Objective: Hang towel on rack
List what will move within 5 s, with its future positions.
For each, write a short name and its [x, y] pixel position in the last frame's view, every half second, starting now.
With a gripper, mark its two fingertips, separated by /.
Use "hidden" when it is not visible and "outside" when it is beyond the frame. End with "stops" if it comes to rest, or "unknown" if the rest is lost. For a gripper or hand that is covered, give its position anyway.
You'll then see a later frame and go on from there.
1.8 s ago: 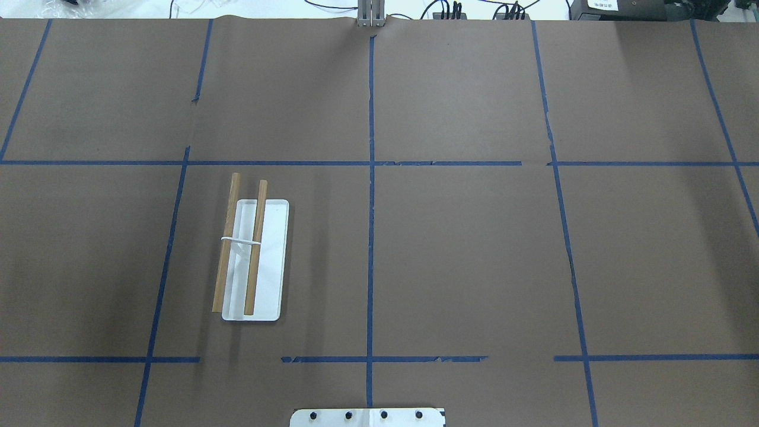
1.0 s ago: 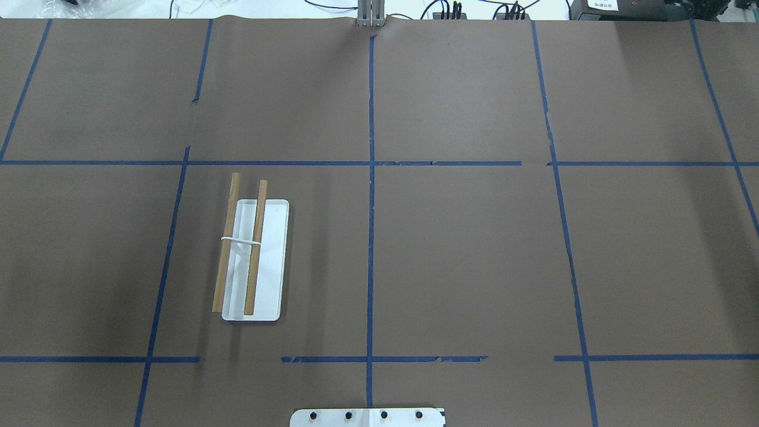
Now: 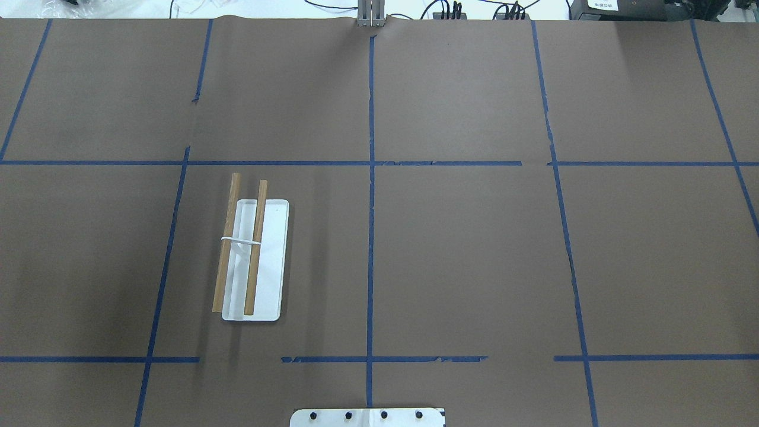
purple towel: hidden hidden hidden hidden hidden hidden hidden hidden [685, 64] [584, 65] [453, 115]
robot's left gripper: outside outside outside outside outside outside outside outside outside outside/[21, 47] [130, 72]/[164, 47]
robot's right gripper: outside outside outside outside outside outside outside outside outside [607, 30]/[609, 31] [465, 93]/[467, 94]

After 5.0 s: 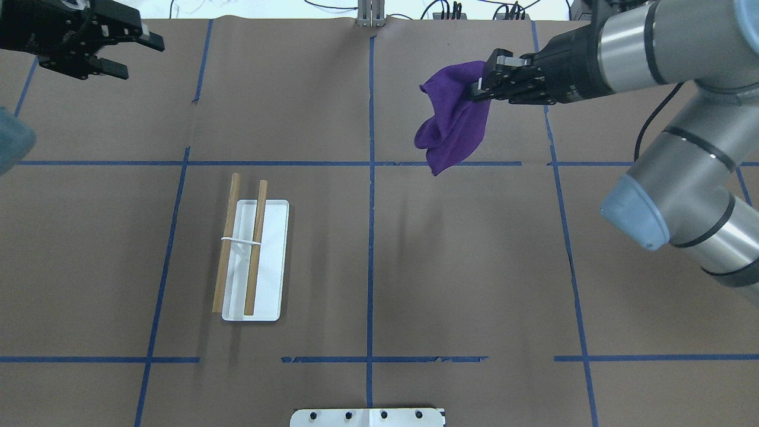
purple towel: [454, 115] [385, 144] [361, 156] [346, 164] [347, 163] [350, 163] [351, 164] [330, 164] [315, 155] [320, 137] [330, 137]
robot's left gripper: [129, 72]/[162, 47] [218, 108]/[246, 70] [289, 130]/[316, 86] [324, 147]/[350, 107] [342, 144]/[353, 129] [342, 140]/[350, 128] [345, 133]/[346, 133] [338, 118]/[338, 117] [339, 108]/[340, 107] [343, 85]/[344, 84] [334, 45]/[334, 44]
robot's right gripper: [467, 92]/[469, 93] [385, 126]/[388, 127] [358, 138]/[360, 139] [349, 145]/[351, 146] [348, 145]/[351, 146] [353, 144]/[355, 145] [354, 145]/[356, 146] [349, 148]/[366, 153] [406, 167]/[444, 178] [540, 143]/[574, 151] [635, 142]/[674, 138]

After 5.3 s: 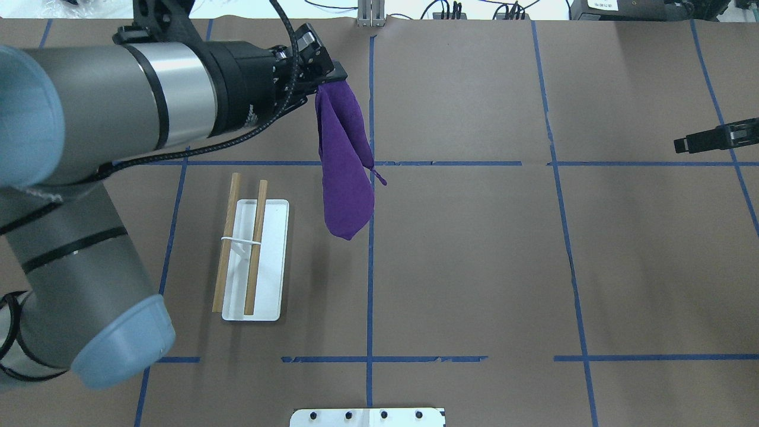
purple towel: [345, 160] [321, 208] [294, 230] [256, 232] [244, 228] [261, 236] stops
robot's left gripper: [338, 72]/[339, 71] [317, 134]/[318, 133] [252, 163]/[253, 162] [171, 162]/[171, 162] [127, 159]/[128, 159] [98, 162]/[137, 156] [47, 148]/[106, 152] outside/[13, 131] outside outside outside
robot's right gripper: [672, 145]/[717, 135] [747, 167]/outside outside outside outside outside outside outside outside outside outside

